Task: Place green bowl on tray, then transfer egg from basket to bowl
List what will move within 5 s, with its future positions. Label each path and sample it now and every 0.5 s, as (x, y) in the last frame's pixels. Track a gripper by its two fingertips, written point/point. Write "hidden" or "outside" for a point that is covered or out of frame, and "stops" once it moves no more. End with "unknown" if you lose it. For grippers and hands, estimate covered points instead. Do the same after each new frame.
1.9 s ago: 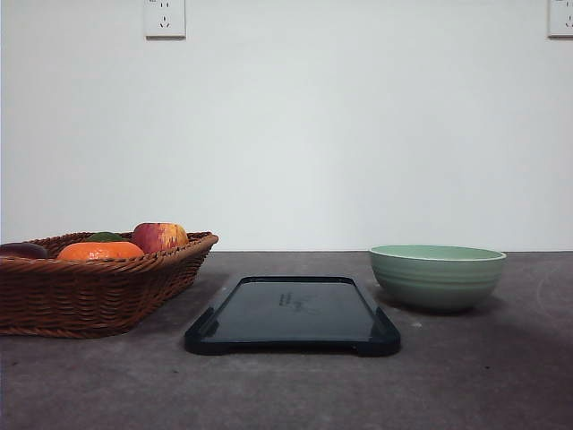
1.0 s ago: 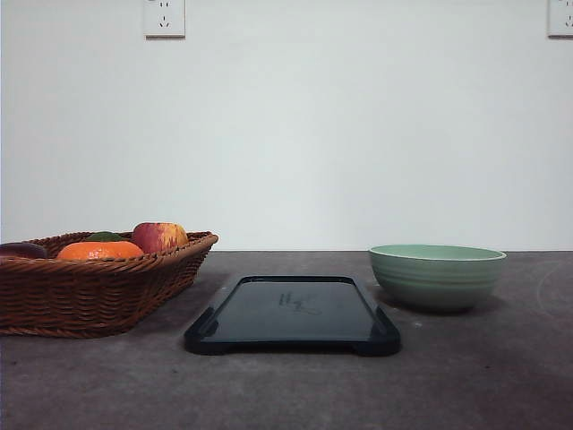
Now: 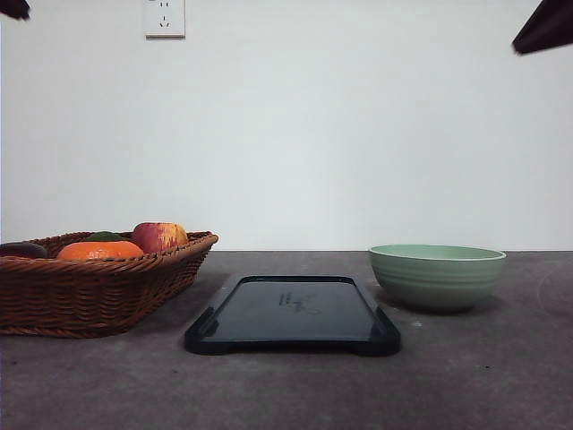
green bowl: (437, 278) (437, 278) (437, 278) (437, 278) (437, 278) (437, 278) (437, 278) (438, 278) (430, 266) (365, 221) (307, 243)
robot's left gripper: (21, 10)/(21, 10) (31, 54)/(57, 39) (32, 54)/(57, 39) (32, 54)/(57, 39) (32, 54)/(57, 39) (34, 51)/(59, 36) stops
robot's right gripper: (513, 43)/(513, 43) (490, 109)/(517, 118) (503, 94)/(539, 107) (487, 150)/(524, 160) (485, 229)/(511, 236) (470, 230)/(494, 237) (482, 242)/(501, 247) (487, 268)/(501, 271) (500, 271)/(500, 271) (398, 200)/(398, 200) (348, 242)/(348, 242)

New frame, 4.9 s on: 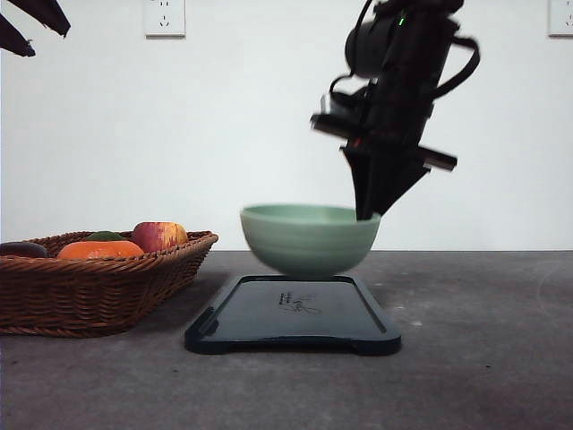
green bowl: (310, 239) (296, 260) (290, 271) stops
robot's left gripper: (36, 49)/(61, 34) (36, 49)/(61, 34) (36, 49)/(61, 34) (35, 51)/(60, 36) (33, 54)/(59, 37) (44, 74)/(74, 55) (68, 109)/(100, 98) (76, 187)/(119, 182) (81, 235)/(123, 231) (85, 262)/(127, 259) (88, 271)/(125, 269)
robot's right gripper: (356, 236)/(356, 236) (339, 259)/(339, 259) (325, 238)/(342, 242) (348, 153)/(365, 156) (422, 145)/(440, 149) (477, 114)/(497, 118) stops

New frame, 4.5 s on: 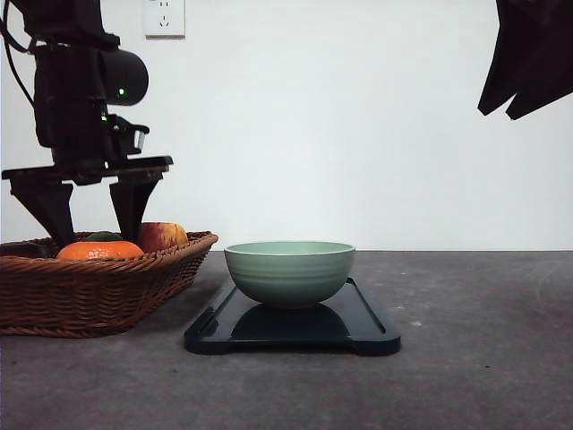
brown egg: hidden hidden hidden hidden hidden hidden (232, 144) (263, 165) (280, 223) (289, 262) hidden
robot's left gripper: (85, 262)/(127, 259) (88, 271)/(125, 269) (91, 270)/(128, 268) (102, 279)/(116, 278) (101, 262)/(115, 260) (129, 187)/(142, 185) (232, 144)/(247, 139) (263, 162)/(279, 158) (282, 222)/(297, 219) (293, 270)/(309, 268) (285, 279)/(321, 276)
robot's right gripper: (477, 113)/(496, 117) (477, 113)/(497, 117) (477, 113)/(497, 117) (477, 113)/(497, 117) (477, 113)/(497, 117) (477, 113)/(497, 117) (477, 113)/(497, 117) (477, 114)/(497, 118) (481, 117)/(501, 122) (486, 124)/(506, 128) (487, 125)/(507, 129)

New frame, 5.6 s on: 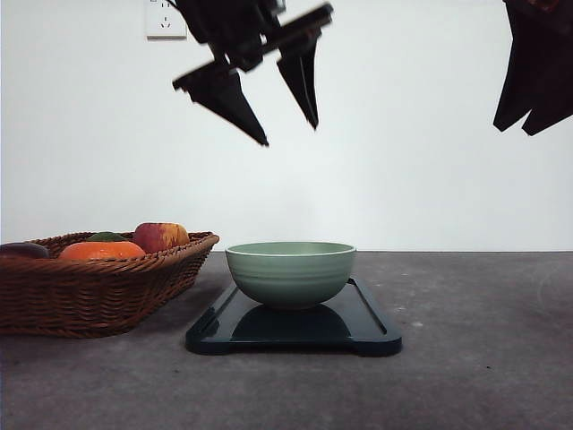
robot's left gripper: (279, 145)/(315, 132) (213, 99)/(251, 82) (52, 154)/(96, 143) (43, 124)/(43, 123) (43, 123)/(43, 123) outside outside outside stops
robot's right gripper: (493, 130)/(513, 134) (499, 136)/(520, 140) (498, 136)/(519, 140) (508, 141)/(510, 142) (497, 132)/(498, 133) (496, 131)/(497, 132) (496, 131)/(497, 132) (496, 131)/(497, 132) (497, 132)/(498, 132) outside outside

